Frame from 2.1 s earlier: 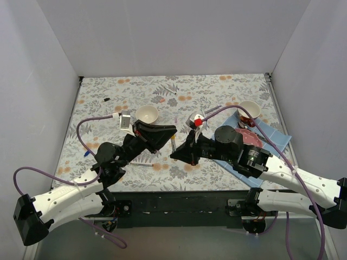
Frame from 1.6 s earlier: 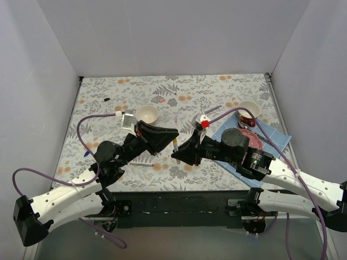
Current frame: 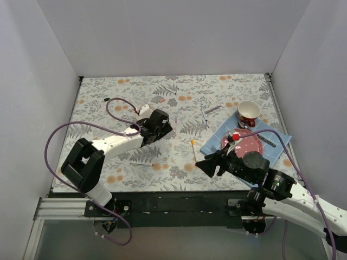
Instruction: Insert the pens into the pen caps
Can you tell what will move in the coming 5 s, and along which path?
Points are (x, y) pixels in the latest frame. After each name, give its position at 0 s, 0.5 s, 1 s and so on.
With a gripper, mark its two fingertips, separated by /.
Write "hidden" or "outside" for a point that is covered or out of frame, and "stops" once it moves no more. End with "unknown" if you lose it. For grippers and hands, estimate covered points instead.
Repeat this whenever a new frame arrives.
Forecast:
robot's left gripper: (159, 134)/(168, 127) (124, 145)/(133, 134) (113, 153)/(122, 139) (98, 148)/(108, 133) (97, 148)/(105, 133) (103, 151)/(112, 137) (108, 152)/(118, 138) (96, 149)/(104, 134) (94, 152)/(101, 138) (119, 158)/(127, 146) (121, 158)/(131, 145)
robot's right gripper: (196, 163)/(204, 157) (185, 156)/(195, 151) (160, 160)/(167, 153) (151, 166)/(157, 159) (152, 164)/(154, 161) (175, 168)/(175, 168) (161, 164)/(167, 157) (141, 164)/(145, 156) (153, 164)/(153, 164) (170, 169)/(170, 169) (157, 166)/(160, 162)

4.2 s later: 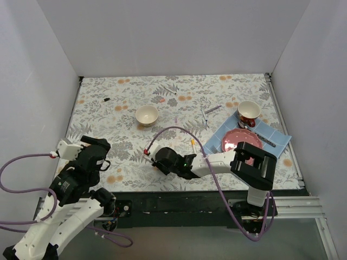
robot's left gripper: (96, 153)/(104, 139) (126, 160)/(135, 147) (119, 158)/(130, 144) (115, 159)/(126, 145) (116, 150)/(126, 137) (116, 148)/(128, 135) (116, 147)/(128, 135) (116, 147)/(128, 134) (115, 147)/(128, 134) (115, 147)/(128, 135) (119, 146)/(130, 134)
robot's right gripper: (159, 164)/(159, 164) (171, 170)/(171, 169) (154, 166)/(157, 162) (157, 166)/(160, 163) (169, 134)/(178, 126) (171, 120)/(178, 112) (175, 126)/(180, 119) (176, 128)/(181, 120) (176, 123)/(182, 114) (177, 125)/(182, 117) (177, 131)/(177, 131)

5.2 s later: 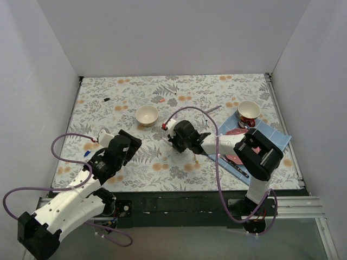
white pen with orange tip: (171, 145) (168, 158) (167, 160) (167, 161) (166, 162) (165, 163) (164, 165) (164, 164) (164, 164) hidden (168, 161)
robot's left gripper: (130, 152)/(139, 140) (143, 159)/(152, 148) (148, 158)/(156, 147) (151, 157)/(160, 147) (153, 158)/(161, 148) (151, 158)/(159, 148) (147, 160)/(156, 150) (151, 159)/(159, 148) (156, 159)/(164, 150) (161, 155)/(163, 153) (171, 150)/(172, 149)
robot's right gripper: (174, 146)/(174, 146) (170, 161)/(170, 161) (170, 163)/(170, 163) (170, 163)/(170, 163) (170, 163)/(170, 163) (166, 167)/(168, 165) (164, 167)/(165, 166) (170, 170)/(172, 169) (167, 166)/(168, 165) (162, 161)/(163, 160) (167, 164)/(175, 157)

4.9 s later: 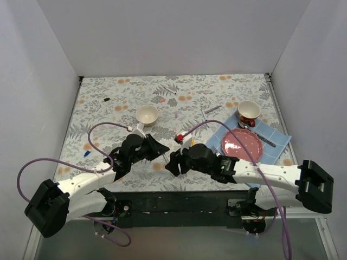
white pen with orange tip: (167, 161) (170, 159) (171, 159) (173, 157) (183, 153) (201, 150) (207, 148) (209, 148) (209, 148) (210, 148) (212, 145)
robot's left gripper: (167, 150)/(169, 148) (176, 150)/(177, 150) (178, 150)/(179, 150) (179, 149)/(180, 149) (176, 137)/(184, 138) (169, 100)/(183, 100) (162, 94)/(173, 95) (159, 99)/(167, 100) (161, 100)/(167, 102) (165, 104)/(167, 104) (172, 112)/(173, 114)
robot's right gripper: (165, 166)/(174, 159) (165, 167)/(170, 161) (166, 164)/(169, 162) (167, 162)/(168, 161) (175, 160)/(176, 160) (196, 154)/(197, 154) (202, 157)/(203, 156) (204, 155)/(205, 154) (203, 155)/(205, 154) (204, 155)/(205, 154) (206, 153)/(207, 152)

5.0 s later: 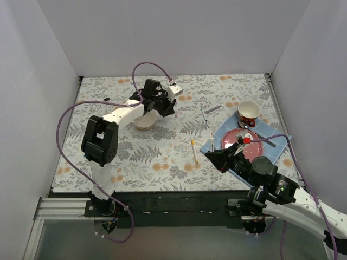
white pen with orange tip: (213, 145) (213, 146) (214, 147) (214, 148) (217, 149) (219, 149) (220, 150) (221, 151) (221, 151) (219, 151) (216, 152)
orange pen cap: hidden hidden hidden (163, 160) (163, 160) (163, 160) (163, 161) (162, 162) (158, 163) stops
robot's left gripper: (173, 112)/(174, 113) (169, 148)/(169, 150) (166, 160)/(165, 163) (167, 137)/(173, 148) (161, 138)/(168, 134) (155, 158)/(163, 152) (159, 163)/(166, 158) (159, 164)/(163, 161) (154, 165)/(159, 161) (153, 164)/(158, 162) (154, 163)/(156, 162)
robot's right gripper: (206, 153)/(207, 152) (207, 154)/(208, 153) (207, 155)/(209, 154) (208, 156)/(209, 155) (211, 156)/(212, 155) (213, 156)/(214, 156) (213, 157)/(215, 156) (214, 157)/(215, 156) (214, 157)/(215, 156) (213, 158)/(214, 157) (211, 158)/(213, 157)

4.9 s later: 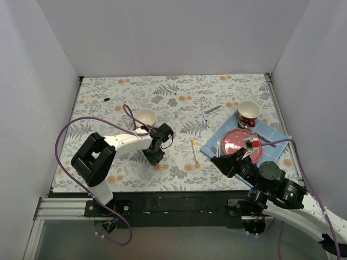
white pen with orange tip: (218, 151) (202, 161) (183, 164) (174, 156) (172, 153) (171, 152) (172, 152) (172, 152) (171, 150) (173, 148) (177, 145)
orange pen cap: (157, 164) hidden (170, 137) (169, 137) (168, 138) (168, 139) (168, 139) (168, 140) (167, 140) (169, 138) (174, 135)
robot's left gripper: (154, 163)/(156, 162) (156, 158)/(158, 157) (166, 138)/(168, 136) (166, 136)/(168, 135) (168, 136)/(169, 135) (167, 137)/(169, 136) (166, 137)/(168, 136) (167, 138)/(169, 137) (167, 139)/(169, 138) (164, 143)/(173, 139) (164, 137)/(176, 137)
robot's right gripper: (212, 158)/(213, 157) (197, 166)/(198, 166) (179, 173)/(180, 172) (171, 163)/(172, 162) (169, 160)/(170, 159) (169, 160)/(170, 160) (170, 160)/(171, 160) (169, 159)/(170, 159) (168, 156)/(169, 155) (168, 146)/(169, 145) (174, 145)/(175, 144)

